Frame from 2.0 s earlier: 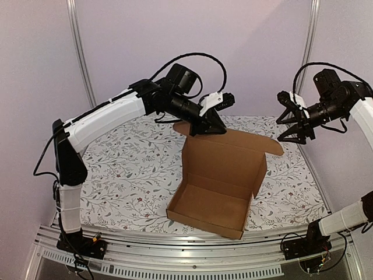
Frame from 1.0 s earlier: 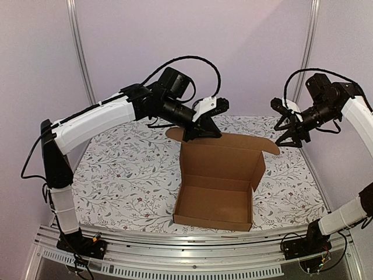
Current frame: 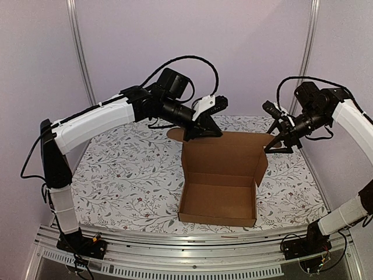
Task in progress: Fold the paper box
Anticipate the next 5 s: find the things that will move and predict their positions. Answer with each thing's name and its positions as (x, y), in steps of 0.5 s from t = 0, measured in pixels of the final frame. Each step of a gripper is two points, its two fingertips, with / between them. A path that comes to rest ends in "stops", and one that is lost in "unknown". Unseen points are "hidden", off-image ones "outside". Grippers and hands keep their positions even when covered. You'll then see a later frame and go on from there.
robot's left gripper: (220, 134)/(220, 134) (220, 134)/(220, 135) (220, 133)/(220, 133) (220, 132)/(220, 133) (218, 135)/(218, 136) (216, 136)/(216, 136) (217, 135)/(217, 135) (215, 132)/(215, 132) (216, 129)/(216, 131) (163, 112)/(173, 127) (166, 125)/(172, 133)
robot's right gripper: (265, 151)/(263, 141) (280, 126)/(281, 114) (277, 139)/(278, 126) (270, 142)/(268, 128) (266, 148)/(264, 139) (266, 150)/(263, 140) (265, 150)/(262, 139) (256, 139)/(255, 135) (253, 136)/(253, 135) (256, 135)/(256, 135) (258, 136)/(258, 136)

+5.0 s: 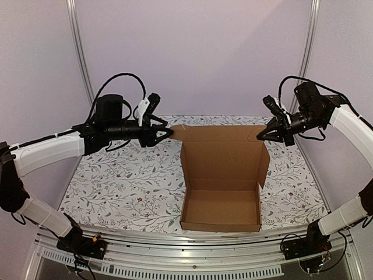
robot's left gripper: (167, 124)/(173, 132) (177, 127)/(178, 130) (185, 124)/(185, 124) (188, 113)/(195, 116) (140, 97)/(154, 106) (169, 123)/(173, 134) (173, 125)/(175, 136) (186, 133)/(187, 138) (190, 135)/(190, 136) (195, 137)/(195, 137) (190, 126)/(193, 136)
robot's right gripper: (258, 137)/(258, 136) (258, 137)/(258, 136) (258, 134)/(259, 134) (258, 131)/(258, 131) (260, 133)/(260, 133) (258, 134)/(258, 134) (258, 133)/(258, 132) (258, 134)/(258, 133) (259, 134)/(259, 133) (260, 135)/(260, 134) (263, 128)/(260, 115)

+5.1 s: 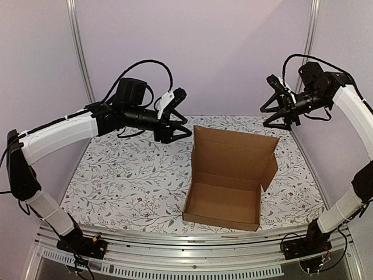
brown cardboard box: (228, 177) (228, 177) (231, 177) (229, 166) (226, 162) (227, 162) (228, 162) (223, 164) (219, 165) (216, 164) (216, 164)
robot's left gripper: (187, 122)/(191, 134) (166, 139)/(177, 151) (166, 147)/(178, 156) (178, 151)/(190, 160) (184, 146)/(196, 155) (192, 153)/(203, 157) (198, 148)/(204, 150) (199, 150)/(203, 151) (202, 153)/(205, 153) (203, 152)/(207, 153) (182, 158)/(193, 172)
robot's right gripper: (264, 125)/(261, 111) (251, 135)/(250, 119) (246, 136)/(246, 135) (239, 127)/(239, 122) (268, 116)/(272, 99) (268, 151)/(276, 142) (261, 144)/(266, 140) (258, 148)/(262, 146) (253, 151)/(257, 151) (252, 148)/(255, 150) (271, 147)/(275, 143)

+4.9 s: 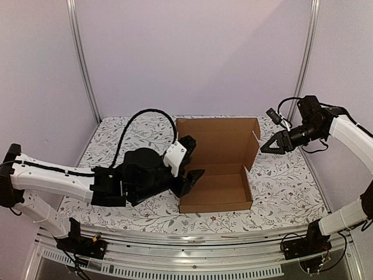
brown cardboard box: (216, 164) (215, 164) (214, 164) (213, 164) (212, 166) (210, 170) (210, 174) (210, 172) (210, 172) (207, 186) (207, 189)
robot's left gripper: (192, 160)/(204, 171) (154, 143)/(163, 156) (178, 147)/(183, 154) (180, 145)/(184, 149) (179, 147)/(183, 150) (167, 170)/(170, 173) (152, 159)/(161, 169) (142, 125)/(157, 136) (137, 128)/(151, 137) (126, 143)/(143, 150) (164, 156)/(178, 162)
robot's right gripper: (262, 150)/(267, 148) (271, 145)/(274, 140) (253, 155)/(254, 149) (251, 158)/(252, 151) (249, 163)/(249, 153) (254, 174)/(252, 162) (260, 177)/(258, 163) (280, 154)/(278, 136) (231, 135)/(233, 120) (222, 184)/(222, 167) (221, 192)/(221, 177)

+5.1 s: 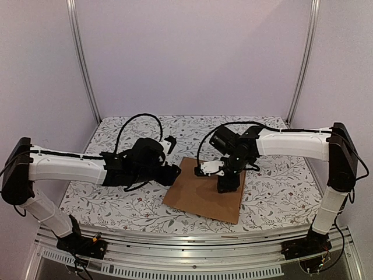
robot's left gripper: (167, 165)/(180, 171) (171, 180)/(182, 185) (170, 166)/(182, 172) (169, 173)/(180, 178) (173, 176)/(184, 182) (176, 178)/(187, 183) (177, 175)/(188, 180) (175, 177)/(186, 183) (176, 181)/(186, 187) stops
robot's right gripper: (221, 191)/(222, 176) (231, 174)/(234, 161) (245, 168)/(250, 156) (245, 162)/(249, 155) (240, 168)/(243, 164) (241, 174)/(243, 172) (241, 161)/(243, 158) (233, 166)/(236, 163) (232, 169)/(235, 167) (232, 168)/(234, 166) (232, 166)/(235, 164)

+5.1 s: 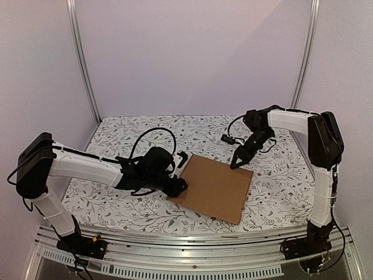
brown cardboard box: (212, 189) (208, 191) (206, 190) (213, 171) (222, 158) (222, 155) (212, 153) (199, 157) (193, 160) (197, 160) (197, 160)
robot's left gripper: (176, 180)/(186, 186) (174, 173)/(185, 180) (173, 169)/(182, 181) (162, 201)/(168, 212) (198, 189)/(207, 201) (210, 182)/(219, 194) (213, 188)/(221, 201) (216, 199)/(222, 213) (214, 200)/(220, 213) (210, 202)/(216, 217) (196, 209)/(202, 223)
robot's right gripper: (232, 168)/(235, 166) (230, 169)/(230, 169) (230, 169)/(231, 169) (232, 166)/(232, 167) (236, 175)/(237, 175) (234, 169)/(235, 170) (222, 164)/(223, 164) (214, 164)/(215, 164) (212, 163)/(213, 162) (206, 152)/(207, 151) (189, 162)/(191, 162)

